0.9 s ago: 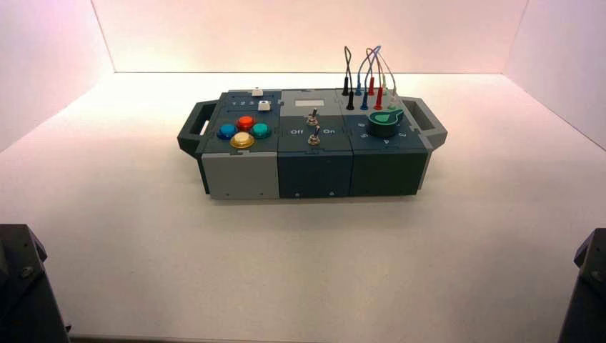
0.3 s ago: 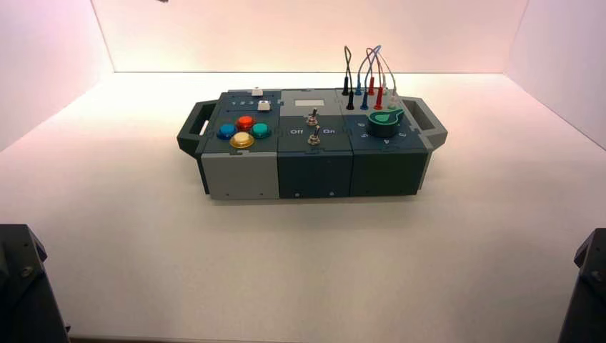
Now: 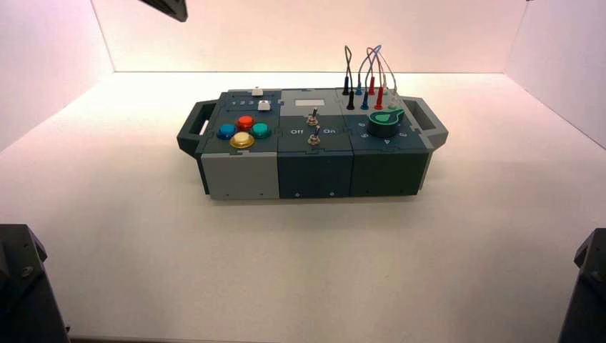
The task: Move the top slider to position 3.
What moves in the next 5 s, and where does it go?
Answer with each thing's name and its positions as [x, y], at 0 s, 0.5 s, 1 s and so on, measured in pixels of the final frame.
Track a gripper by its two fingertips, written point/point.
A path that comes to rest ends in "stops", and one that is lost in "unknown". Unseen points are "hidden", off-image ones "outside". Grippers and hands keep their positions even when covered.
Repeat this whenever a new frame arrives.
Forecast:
robot's left gripper: [180, 11]/[180, 11] [214, 3]/[214, 3] [245, 36]/[245, 36] [257, 55]/[257, 55] [261, 65]/[261, 65] [267, 73]/[267, 73] [267, 84]/[267, 84] [266, 85]/[266, 85] [261, 84]/[261, 84] [262, 72]/[262, 72] [255, 64]/[255, 64]
robot's right gripper: outside outside outside [449, 26]/[449, 26] [434, 36]/[434, 36] [433, 40]/[433, 40] [433, 41]/[433, 41] [434, 43]/[434, 43] stops

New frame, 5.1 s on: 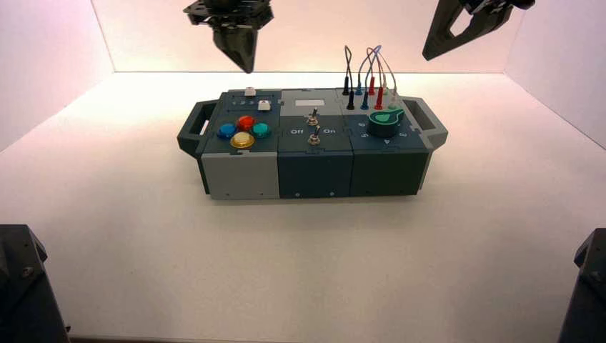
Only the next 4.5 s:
robot's left gripper: [251, 65]/[251, 65] [243, 69]/[243, 69] [242, 79]/[242, 79] [242, 84]/[242, 84] [243, 87]/[243, 87] [243, 87]/[243, 87] [244, 88]/[244, 88] [243, 76]/[243, 76] [238, 42]/[238, 42] [238, 43]/[238, 43]

